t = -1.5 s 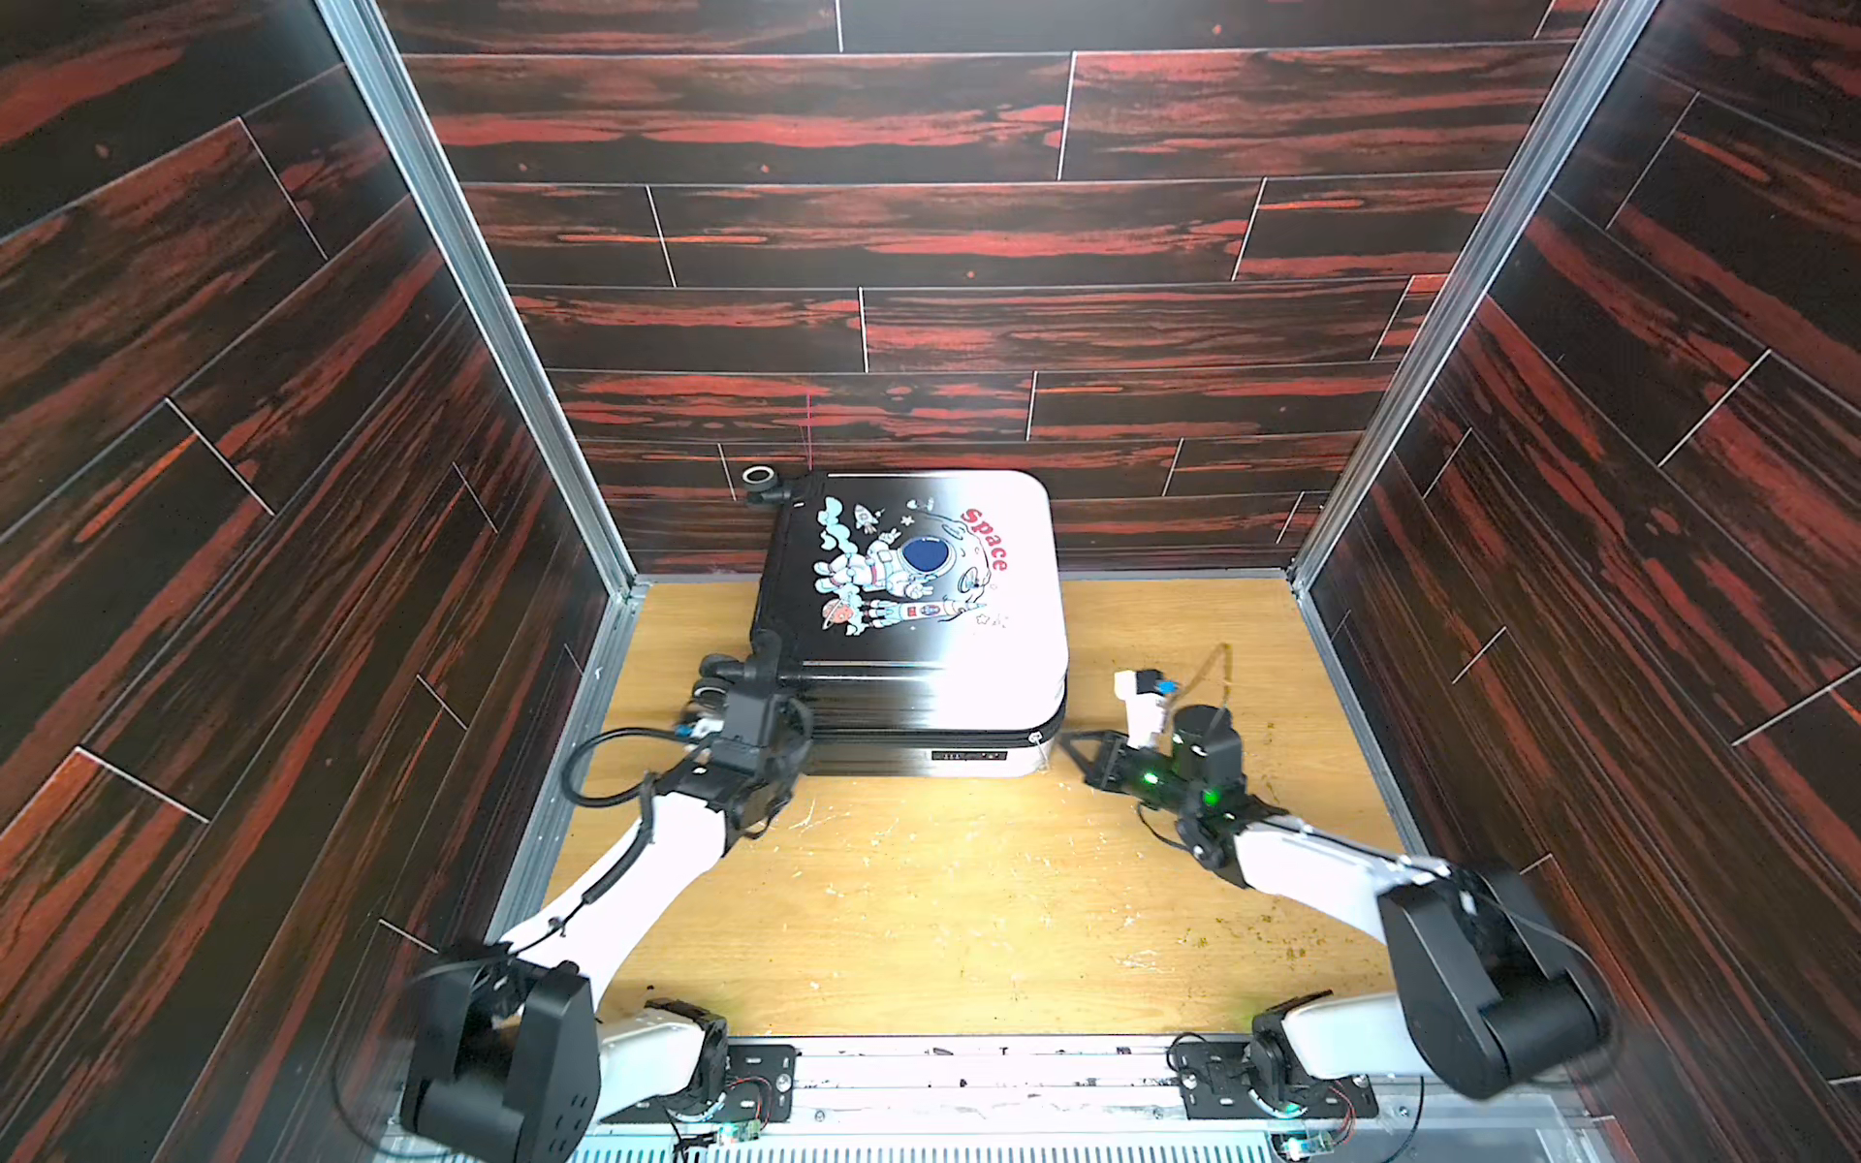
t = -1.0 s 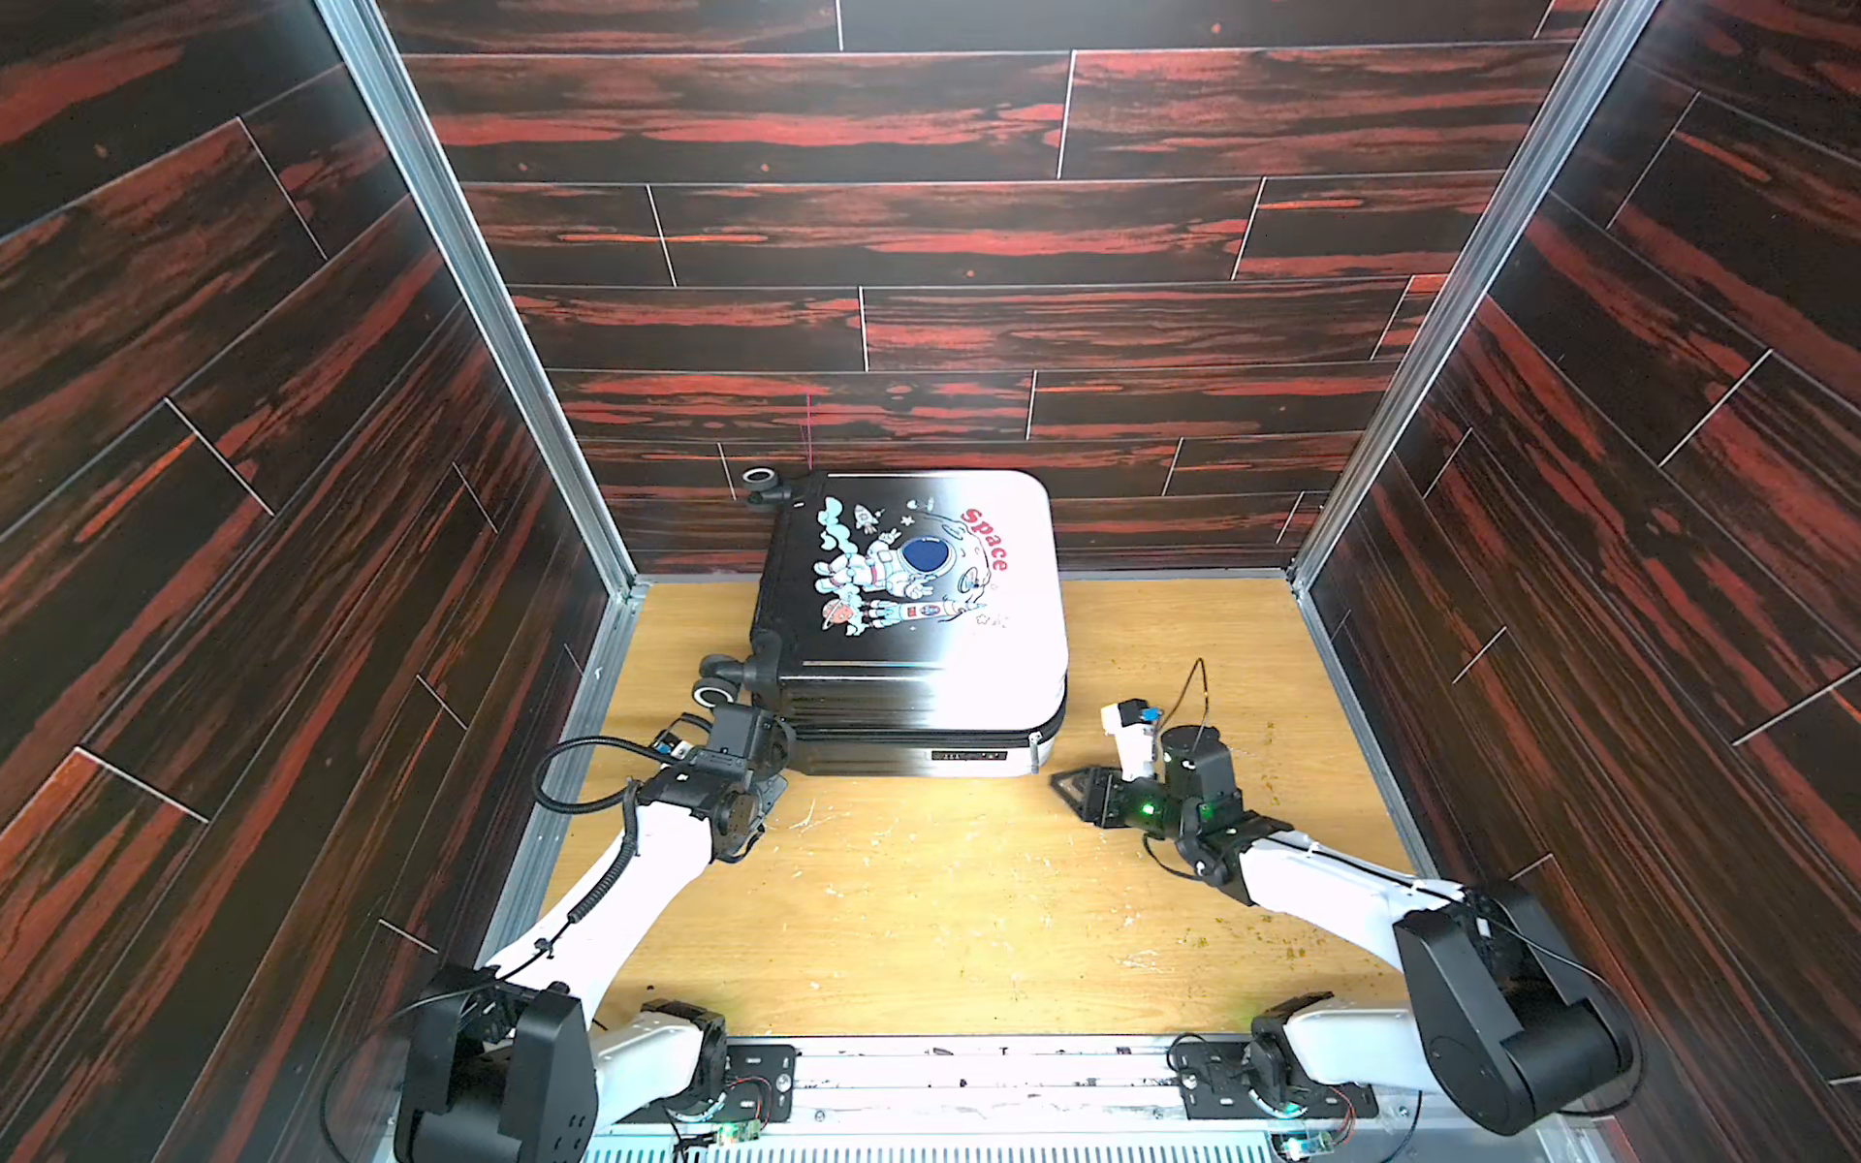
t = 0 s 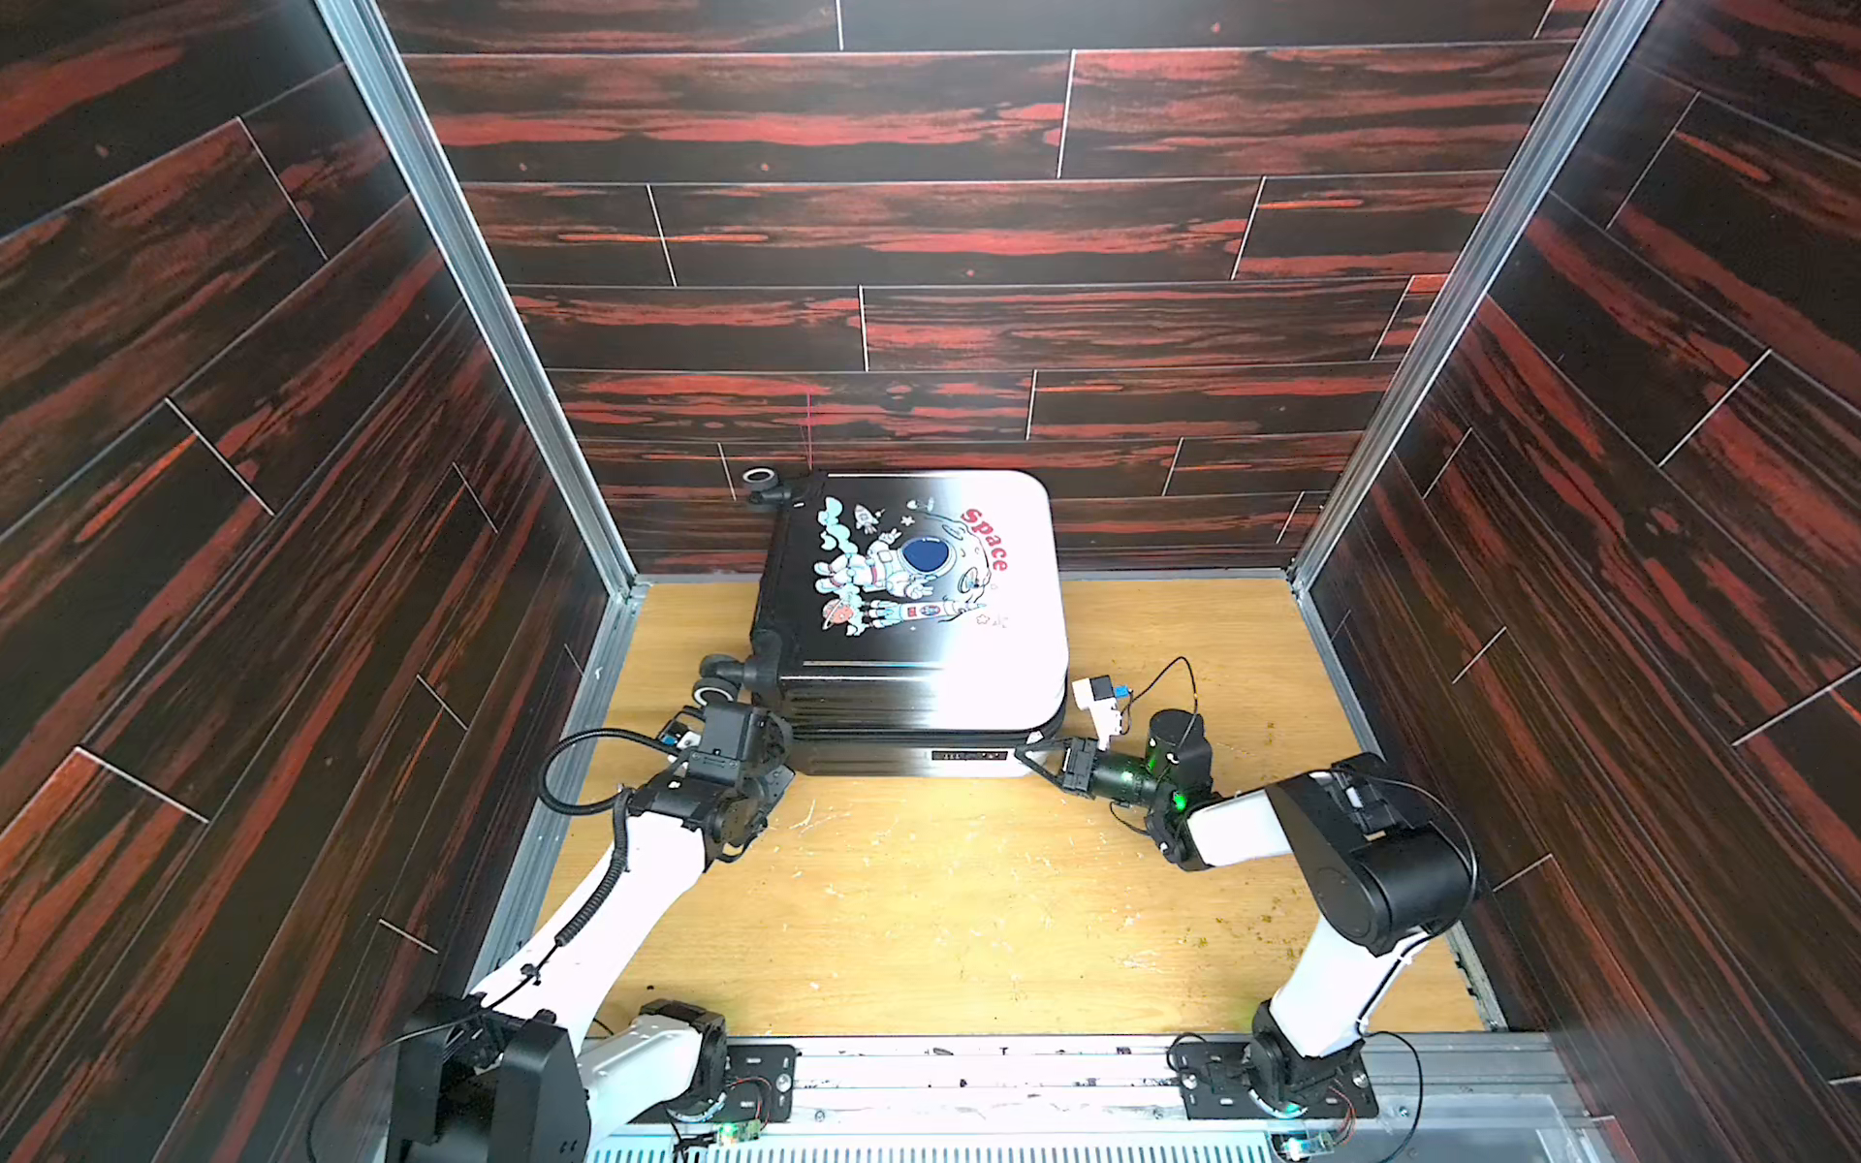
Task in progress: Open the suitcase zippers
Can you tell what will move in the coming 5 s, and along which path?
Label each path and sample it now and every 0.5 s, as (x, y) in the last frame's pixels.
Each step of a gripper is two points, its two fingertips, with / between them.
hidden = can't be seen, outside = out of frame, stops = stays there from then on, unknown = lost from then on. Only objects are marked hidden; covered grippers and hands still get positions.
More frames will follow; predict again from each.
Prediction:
black and white astronaut suitcase: (910, 622) (898, 638) (886, 654) (879, 657) (878, 657) (878, 657) (874, 657) (872, 652) stops
left gripper: (782, 744)/(788, 747) (826, 775)/(832, 779) (869, 805)/(875, 811) (887, 816)/(893, 822) (895, 815)/(900, 820) (877, 814)/(883, 820) (858, 807)/(864, 813) stops
right gripper: (1021, 750)/(1027, 759) (990, 791)/(996, 800) (960, 832)/(966, 841) (942, 840)/(948, 849) (941, 840)/(947, 849) (970, 836)/(976, 847) (942, 869)/(974, 907) (917, 866)/(955, 908) (892, 836)/(916, 860) (885, 825)/(902, 844) (884, 823)/(898, 840)

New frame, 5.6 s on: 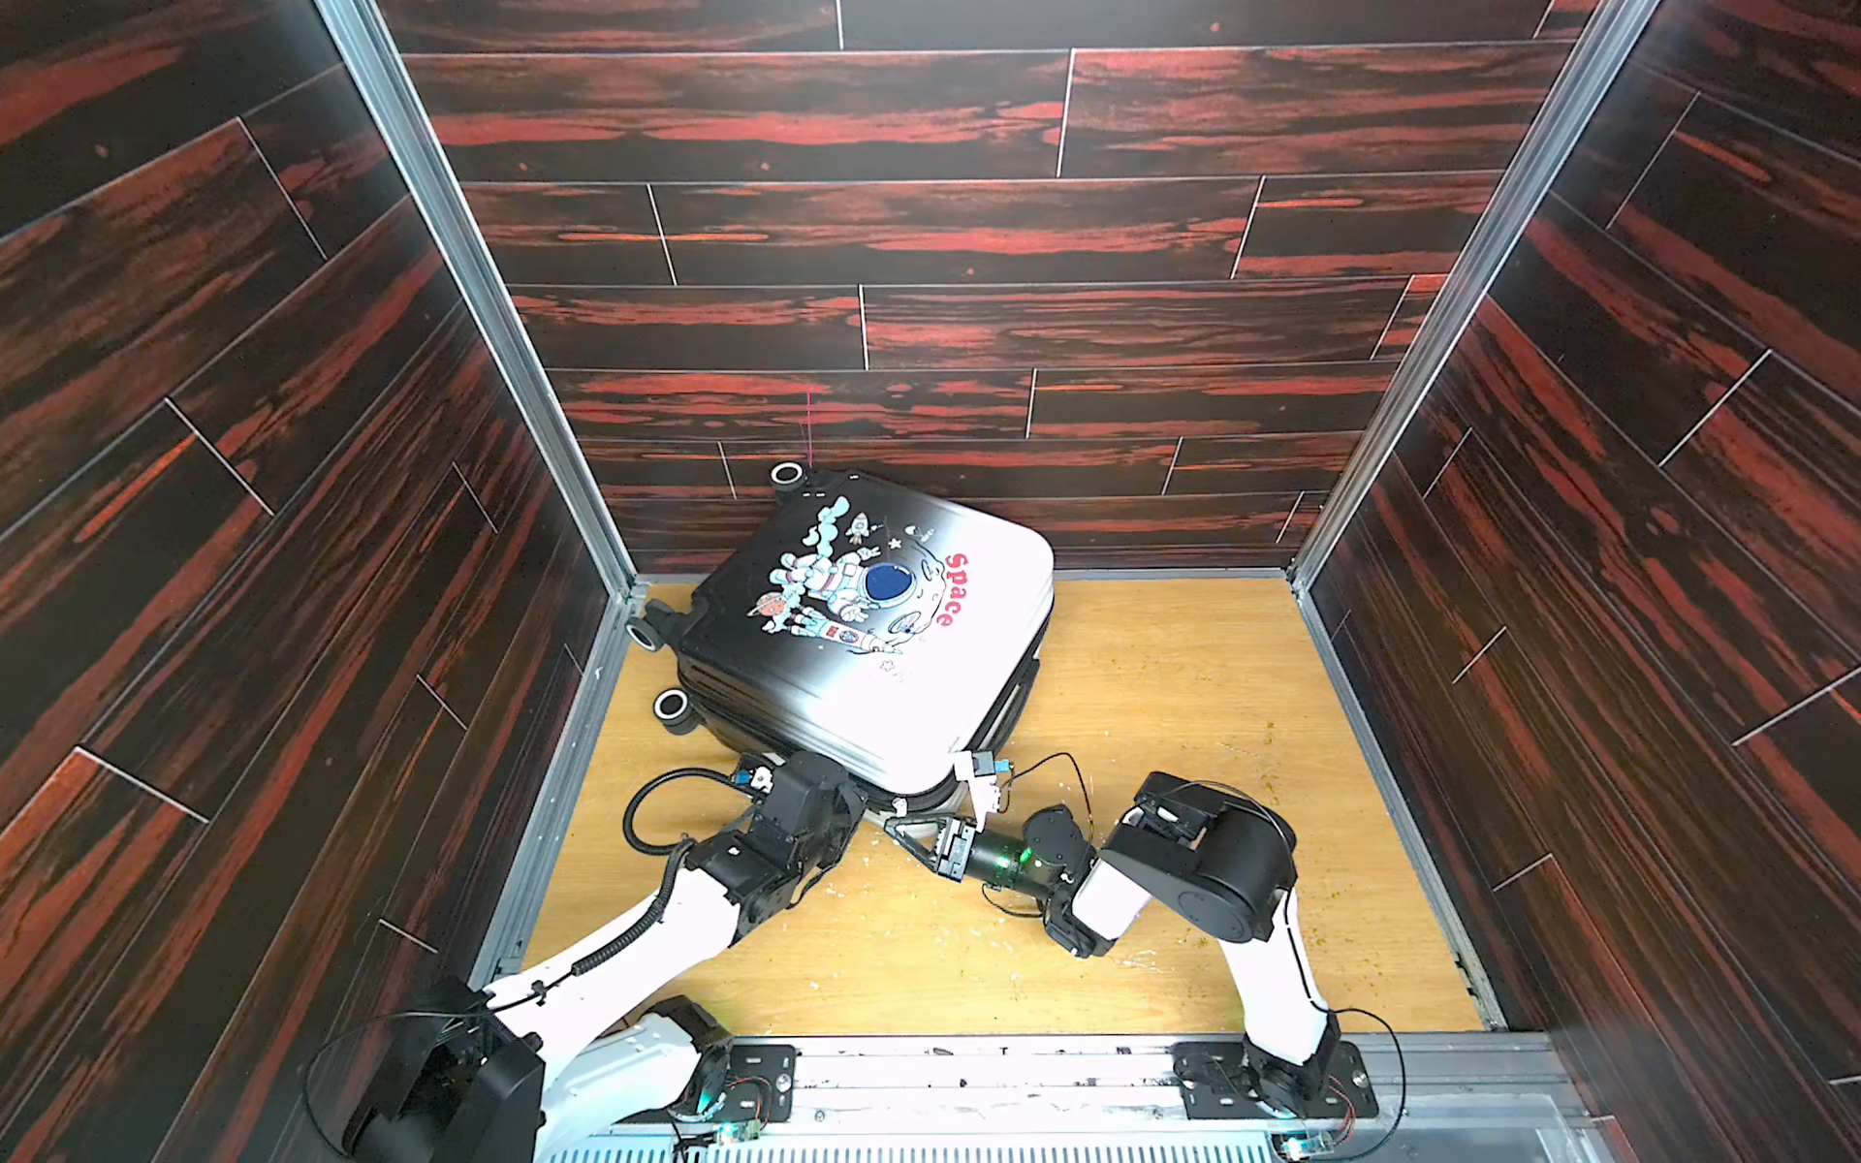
black and white astronaut suitcase: (864, 643) (866, 648) (866, 657) (869, 659) (873, 658) (875, 655) (879, 665) (877, 678) (867, 687) (923, 674) (917, 667)
left gripper: (858, 794)/(864, 800) (858, 797)/(864, 802) (846, 805)/(852, 811) (850, 803)/(856, 809) (861, 801)/(867, 807) (868, 798)/(874, 804) (861, 807)/(867, 813) (833, 821)/(839, 826) (811, 829)/(816, 835) (810, 695)/(820, 718) (788, 718)/(804, 747)
right gripper: (884, 823)/(896, 837) (910, 829)/(919, 840) (965, 800)/(971, 811) (930, 849)/(957, 876) (909, 864)/(939, 894) (906, 852)/(924, 872) (946, 843)/(956, 855) (1002, 777)/(1010, 789) (1053, 697)/(1060, 706) (1095, 737)/(1103, 752) (1024, 821)/(1037, 840)

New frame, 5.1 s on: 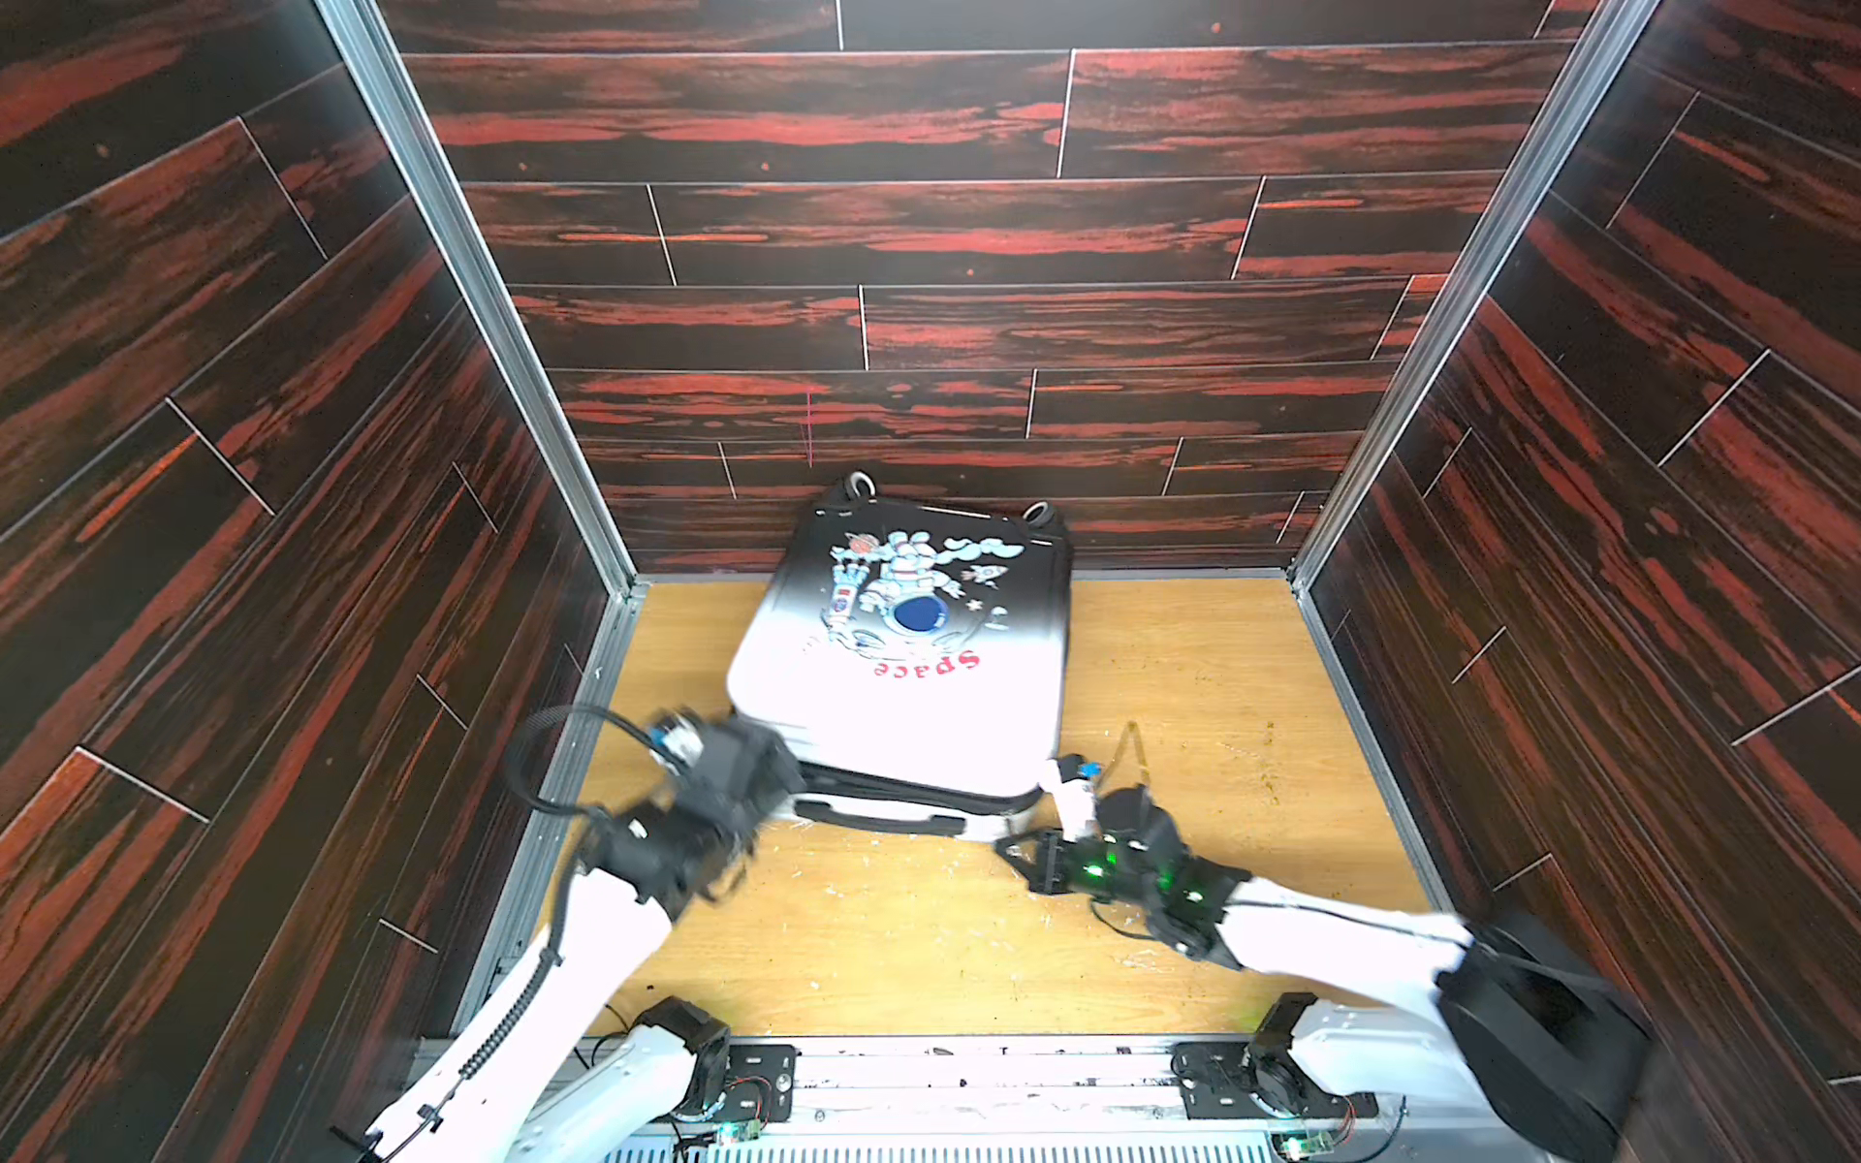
black and white astronaut suitcase: (907, 666) (879, 664) (870, 663) (872, 669) (869, 675) (866, 689) (923, 689) (943, 689) (948, 685) (957, 689) (916, 695)
left gripper: (779, 744)/(797, 773) (830, 792)/(840, 806) (839, 804)/(848, 810) (826, 788)/(832, 794) (814, 797)/(820, 802) (814, 814)/(829, 823) (820, 683)/(837, 727) (811, 598)/(837, 644) (788, 602)/(814, 634) (805, 593)/(834, 628) (843, 564)/(878, 605)
right gripper: (995, 843)/(1009, 864) (953, 845)/(963, 859) (942, 846)/(951, 858) (977, 840)/(989, 858) (1012, 773)/(1021, 785) (1047, 791)/(1076, 829) (1103, 683)/(1124, 721) (1118, 612)/(1138, 650) (1097, 571)/(1115, 608) (1064, 541)/(1082, 576) (1102, 500)/(1108, 535)

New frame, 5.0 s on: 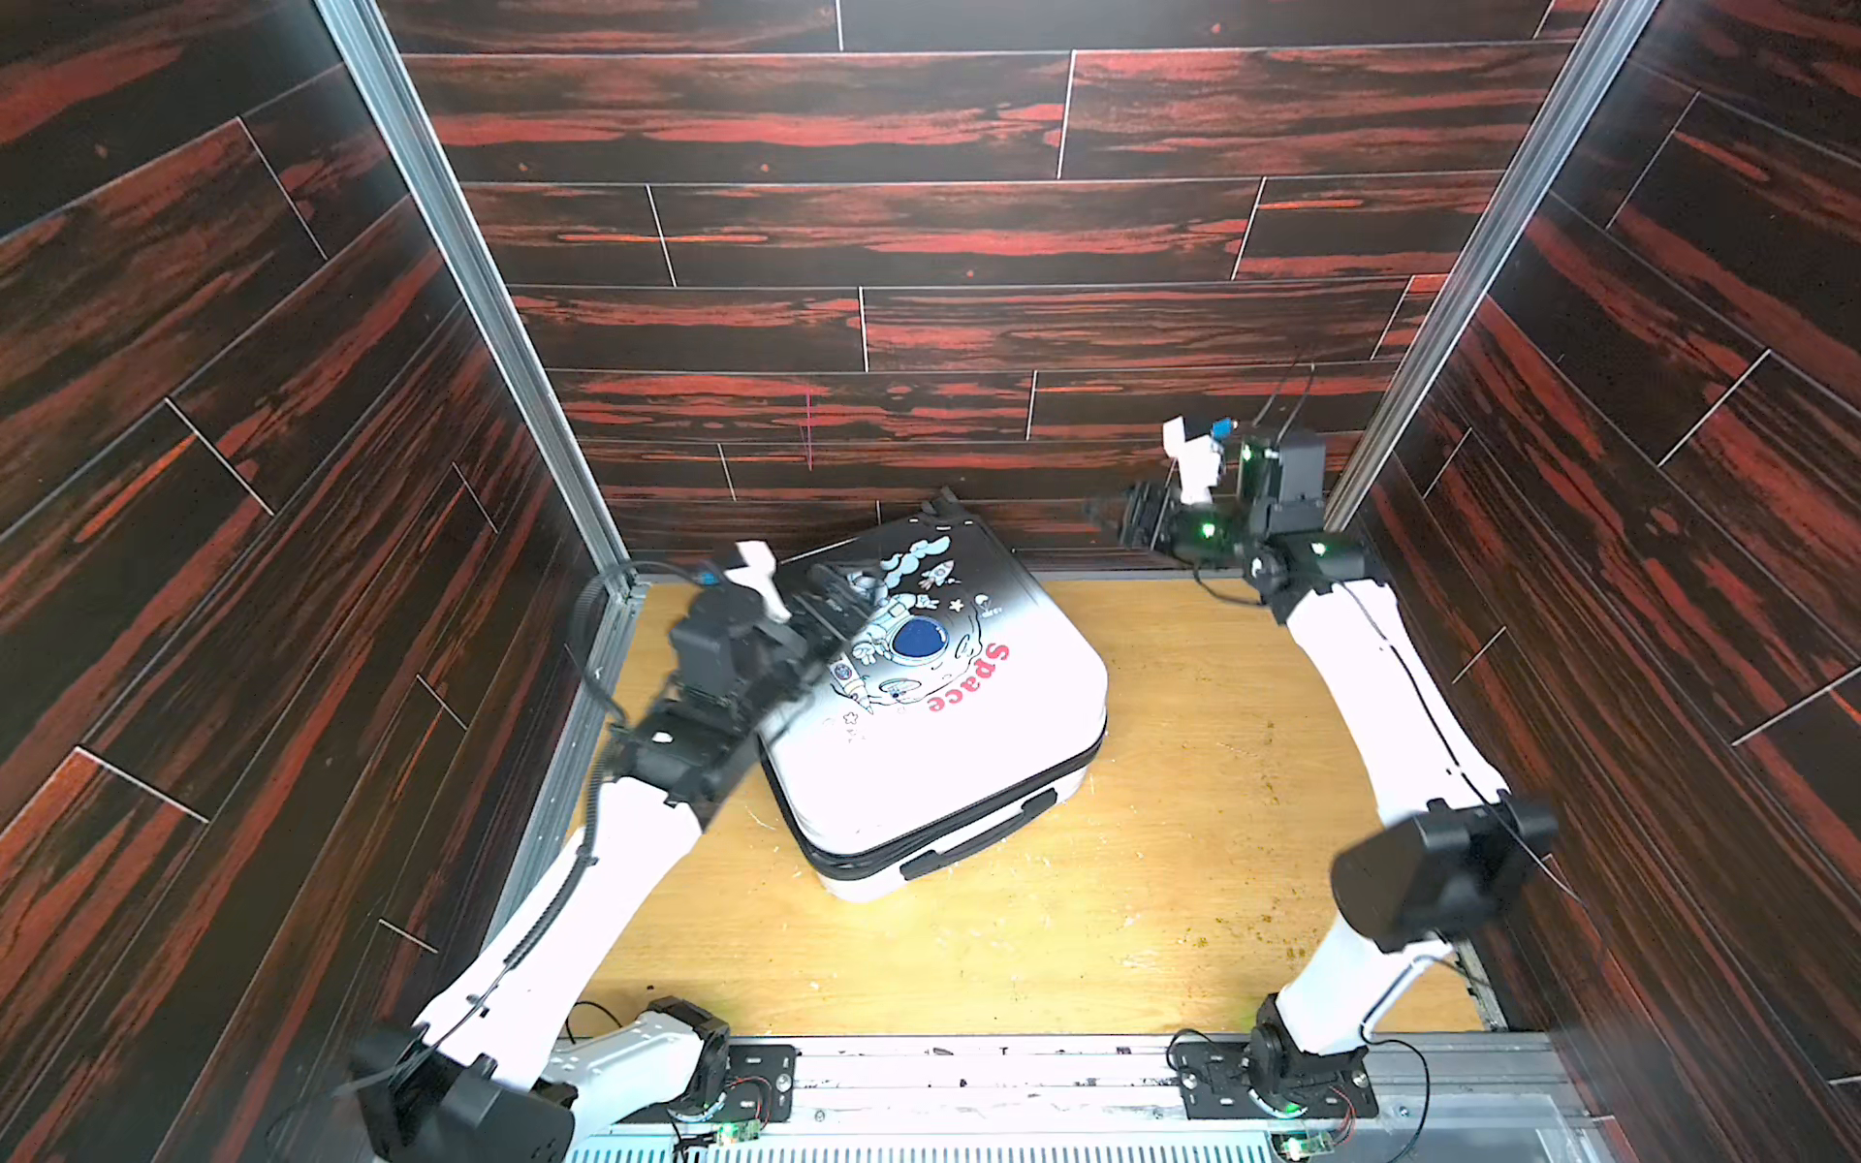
left gripper: (843, 564)/(878, 605) (698, 523)/(721, 552) (731, 536)/(745, 557) (736, 536)/(747, 561) (764, 515)/(776, 543) (712, 560)/(729, 591) (742, 683)/(754, 713) (750, 670)/(764, 702) (753, 638)/(770, 670) (720, 559)/(732, 591) (751, 525)/(760, 555)
right gripper: (1102, 500)/(1108, 535) (1070, 643)/(1093, 672) (1066, 743)/(1089, 770) (1055, 772)/(1077, 795) (1040, 737)/(1055, 761) (1023, 755)/(1040, 779) (1006, 774)/(1025, 795) (1008, 779)/(1029, 802) (1009, 779)/(1029, 802) (1014, 779)/(1035, 802) (1050, 776)/(1070, 802)

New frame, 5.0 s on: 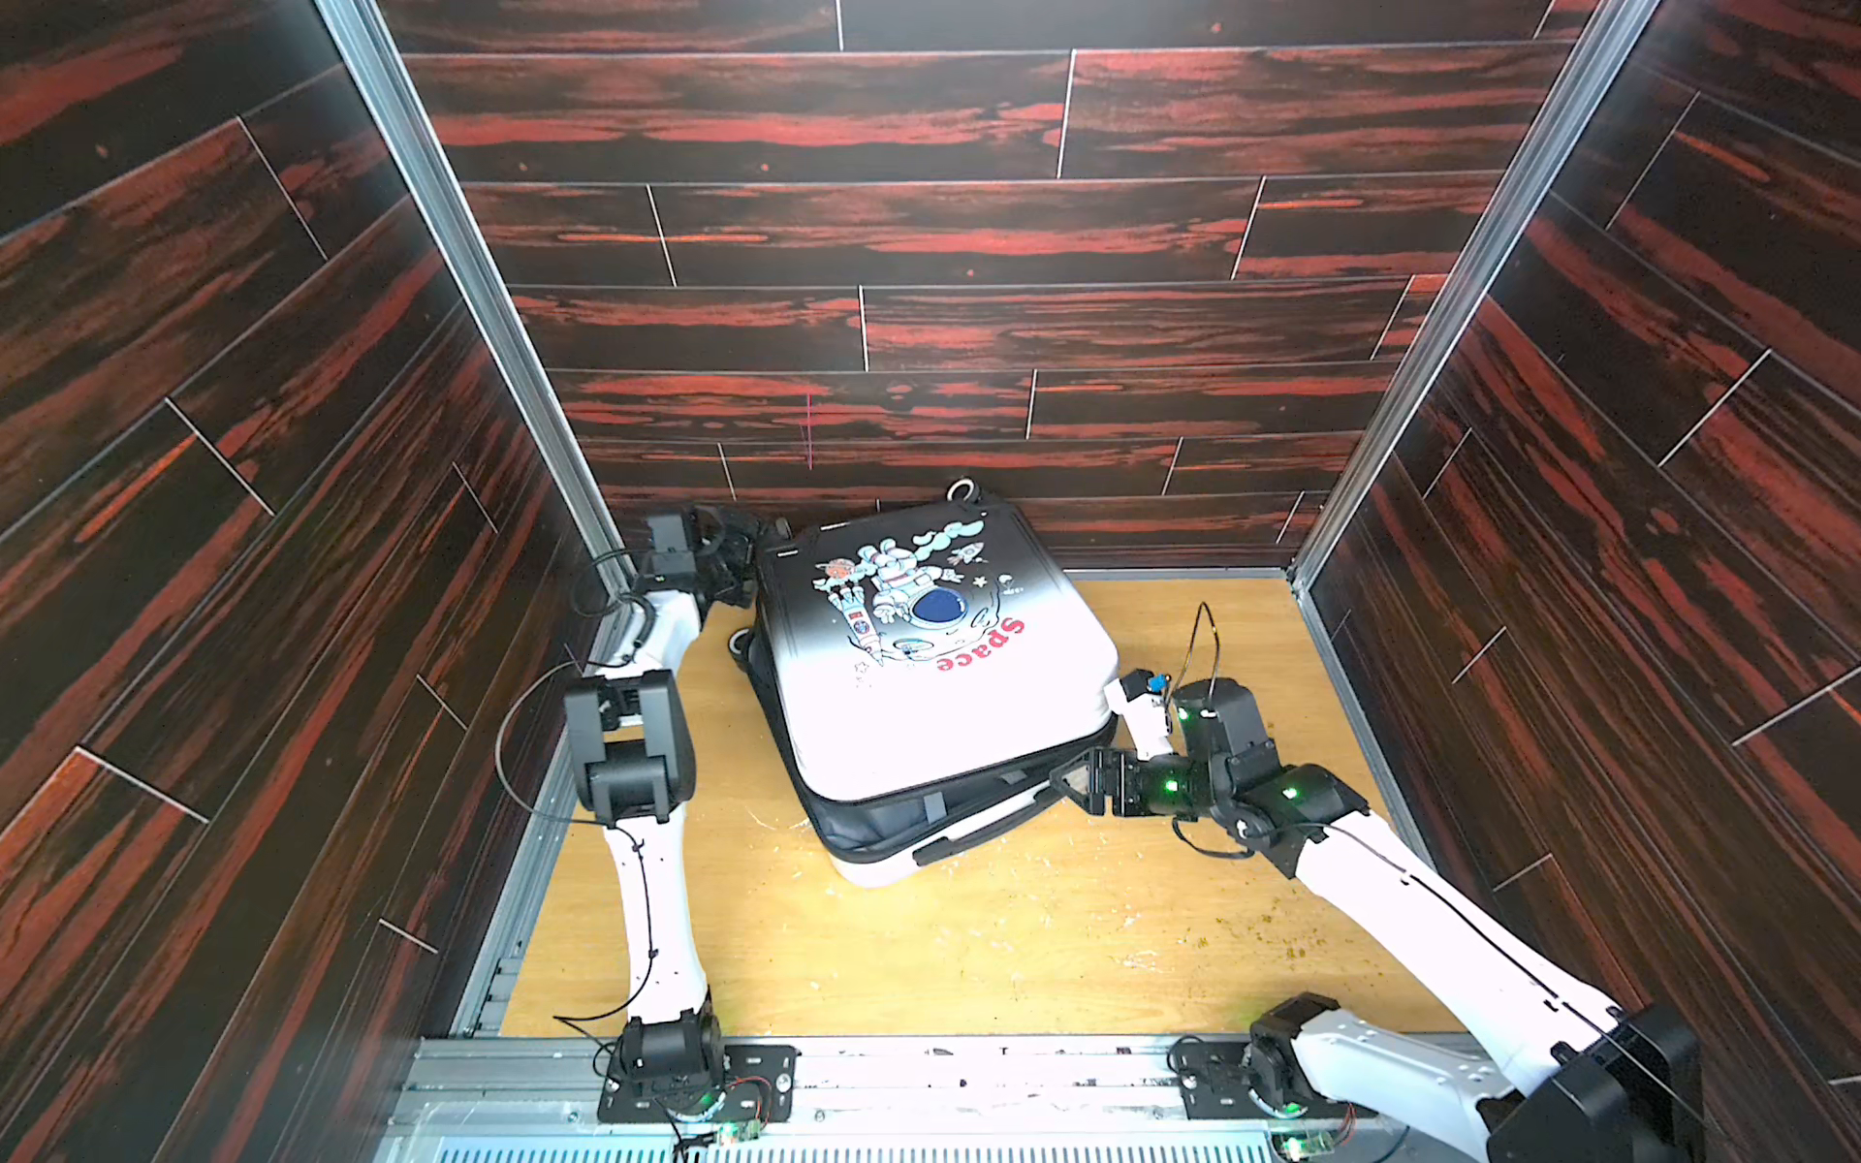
black and white astronaut suitcase: (930, 680) (938, 680) (950, 678) (964, 671) (977, 637) (974, 642) (971, 648) (973, 648) (972, 648) (979, 644) (961, 626)
left gripper: (750, 526)/(759, 555) (765, 514)/(776, 543) (774, 517)/(786, 546) (767, 540)/(781, 569) (791, 552)/(814, 590) (805, 620)/(825, 658) (819, 688)/(837, 725) (877, 732)/(889, 776) (908, 750)/(915, 794) (922, 698)/(929, 745) (873, 533)/(893, 582)
right gripper: (1050, 776)/(1070, 802) (1047, 776)/(1068, 800) (1091, 739)/(1106, 769) (1155, 679)/(1151, 713) (1172, 552)/(1189, 590) (1162, 602)/(1184, 637) (1152, 651)/(1178, 683) (1142, 695)/(1172, 727) (1128, 715)/(1162, 749) (1126, 719)/(1157, 757) (1093, 726)/(1107, 764)

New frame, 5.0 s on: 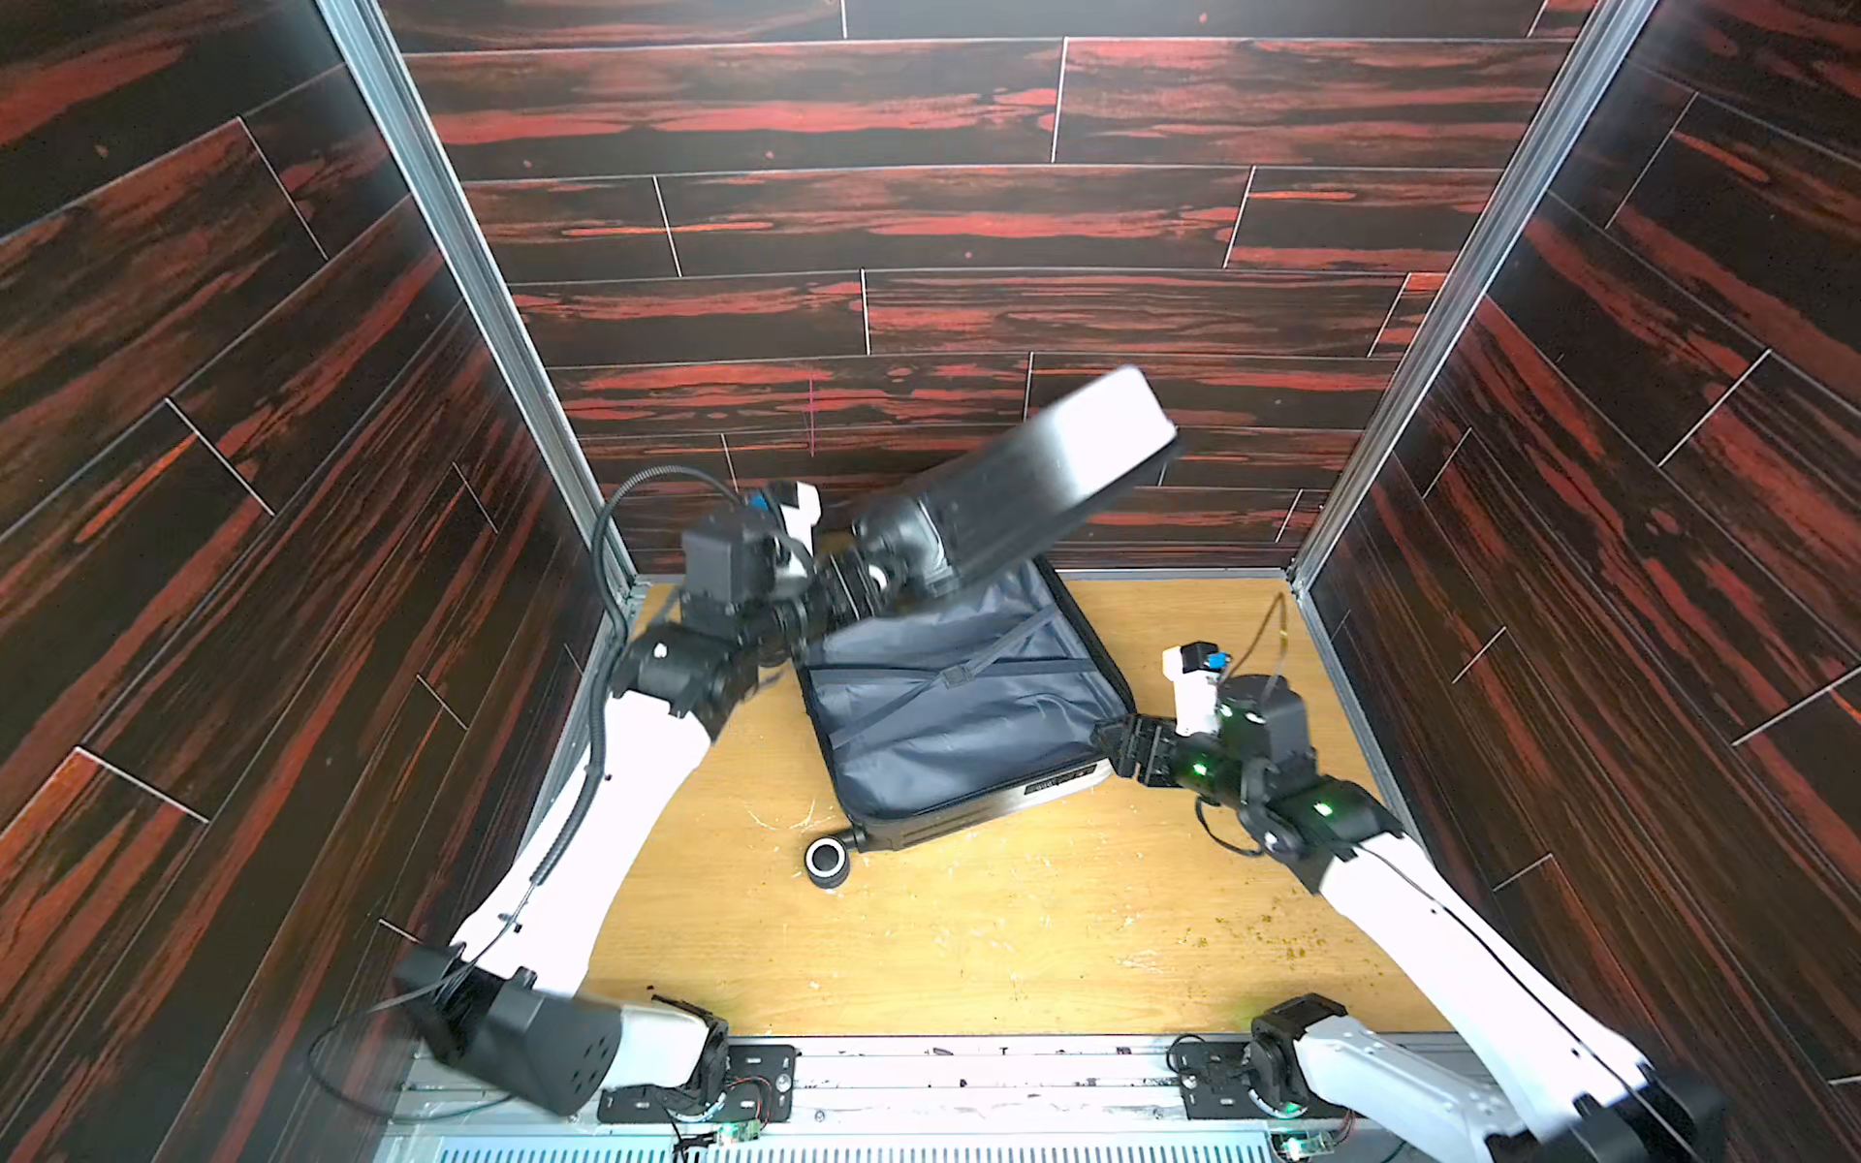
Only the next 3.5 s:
black and white astronaut suitcase: (963, 628) (936, 602) (930, 587) (921, 586) (918, 576) stops
left gripper: (884, 544)/(904, 593) (718, 387)/(744, 430) (721, 387)/(747, 427) (712, 358)/(742, 402) (691, 409)/(720, 454) (695, 550)/(718, 597) (733, 726)/(748, 773) (747, 718)/(768, 765)
right gripper: (1093, 730)/(1108, 768) (1088, 680)/(1096, 715) (1058, 608)/(1064, 643) (1064, 515)/(1070, 550) (1086, 475)/(1094, 514) (1128, 522)/(1131, 567) (1189, 673)/(1181, 723) (1210, 739)/(1198, 788)

